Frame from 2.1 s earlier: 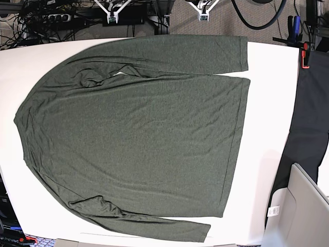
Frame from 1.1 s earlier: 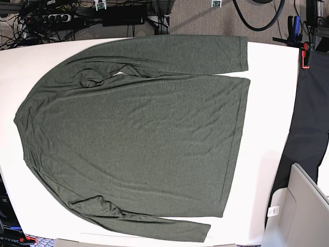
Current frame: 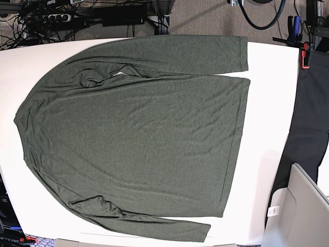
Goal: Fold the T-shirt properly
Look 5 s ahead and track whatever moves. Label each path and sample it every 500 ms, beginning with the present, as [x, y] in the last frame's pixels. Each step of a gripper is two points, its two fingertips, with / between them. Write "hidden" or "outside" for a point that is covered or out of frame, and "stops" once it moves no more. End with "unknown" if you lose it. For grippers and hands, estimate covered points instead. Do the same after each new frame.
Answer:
robot's left gripper: [229, 3]/[229, 3] [236, 26]/[236, 25] [245, 33]/[240, 32] [243, 39]/[237, 36] [232, 38]/[227, 34] [234, 41]/[230, 37] [235, 33]/[232, 29] [233, 40]/[229, 35] [230, 39]/[230, 38] [235, 40]/[235, 39] [234, 40]/[234, 40]
robot's right gripper: outside [70, 9]/[69, 9] [64, 14]/[64, 14] [63, 20]/[63, 21] [64, 19]/[63, 19] [63, 20]/[63, 20] [63, 19]/[63, 20] [64, 20]/[63, 20] [65, 20]/[64, 20] [65, 27]/[64, 27] [62, 49]/[61, 49]

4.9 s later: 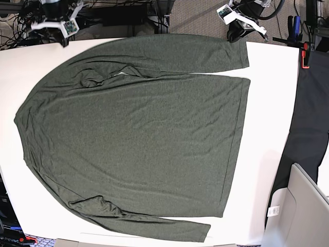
robot's left gripper: [235, 40]/[234, 40] [234, 40]/[233, 40] [234, 41]/[233, 40] [234, 40]/[233, 40] [234, 40]/[233, 40] [234, 40]/[234, 40] [234, 39]/[233, 39] [240, 33]/[240, 33] [244, 45]/[244, 45] [244, 50]/[243, 50] [244, 50]/[244, 50]
robot's right gripper: [64, 42]/[64, 43] [58, 62]/[58, 63] [65, 49]/[63, 52] [66, 52]/[64, 54] [64, 53]/[59, 61] [62, 62]/[57, 70] [63, 58]/[62, 59] [63, 37]/[63, 38] [57, 46]/[57, 46] [92, 26]/[92, 27] [80, 26]/[79, 26]

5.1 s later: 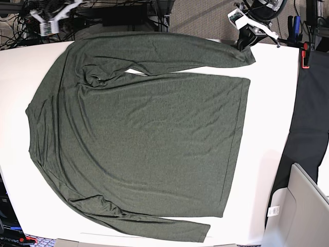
robot's left gripper: [244, 49]/[244, 49] [244, 49]/[244, 48] [244, 48]/[244, 48] [244, 48]/[244, 47] [244, 47]/[244, 47] [244, 48]/[244, 47] [244, 48]/[244, 47] [244, 44]/[244, 43] [243, 40]/[243, 39] stops
robot's right gripper: [71, 28]/[70, 28] [60, 42]/[56, 42] [59, 45]/[56, 43] [63, 45]/[57, 41] [69, 47]/[64, 44] [66, 59]/[63, 55] [65, 64]/[64, 62] [61, 44]/[60, 44] [47, 32]/[46, 32] [63, 47]/[55, 46] [64, 56]/[59, 53]

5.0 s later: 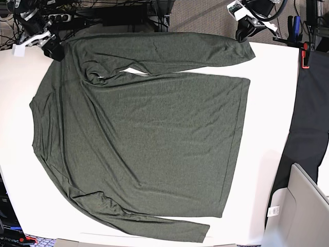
dark green long-sleeved T-shirt: [137, 129] [137, 129] [138, 129] [135, 126] [132, 128] [132, 133] [134, 138] [134, 141] stops
robot's left gripper: [243, 40]/[243, 40] [243, 40]/[243, 40] [243, 41]/[243, 41] [244, 51]/[243, 51] [244, 65]/[244, 65] [251, 96]/[250, 96] [243, 107]/[242, 106] [247, 117]/[247, 117] [251, 112]/[250, 112] [251, 112]/[247, 109] [248, 105]/[243, 102]
robot's right gripper: [64, 56]/[59, 53] [62, 60]/[61, 59] [62, 51]/[62, 51] [52, 45]/[51, 45] [39, 53]/[38, 53] [41, 77]/[41, 77] [54, 96]/[54, 96] [50, 104]/[50, 103] [48, 101]/[48, 101] [49, 102]/[48, 99] [51, 100]/[50, 98]

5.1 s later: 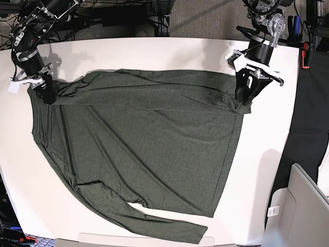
robot's left gripper: [248, 103]/[243, 100] [247, 101]/[243, 98] [247, 99]/[242, 96] [243, 84]/[239, 80] [244, 75]/[240, 70] [245, 78]/[240, 72] [246, 77]/[238, 73] [250, 84]/[242, 85] [249, 75]/[244, 79] [251, 72]/[247, 77] [237, 78]/[233, 82]
robot's right gripper: [55, 101]/[53, 99] [53, 96]/[52, 94] [48, 81]/[47, 81] [47, 73]/[46, 72] [75, 76]/[74, 76] stops

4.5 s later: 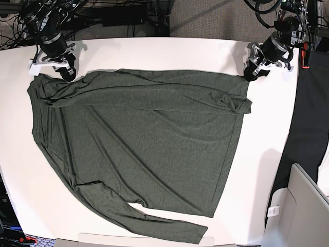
robot's left gripper: [251, 71]/[247, 76] [237, 78]/[233, 82] [237, 84]/[236, 84] [244, 80]/[243, 81] [246, 79]/[246, 79] stops
robot's right gripper: [75, 78]/[75, 78] [75, 78]/[75, 78] [75, 78]/[75, 77] [79, 80]/[78, 79] [76, 70]/[75, 70] [56, 61]/[55, 61] [46, 56]/[46, 55] [40, 56]/[40, 55] [38, 66]/[37, 61] [45, 84]/[44, 79] [46, 81]/[46, 81]

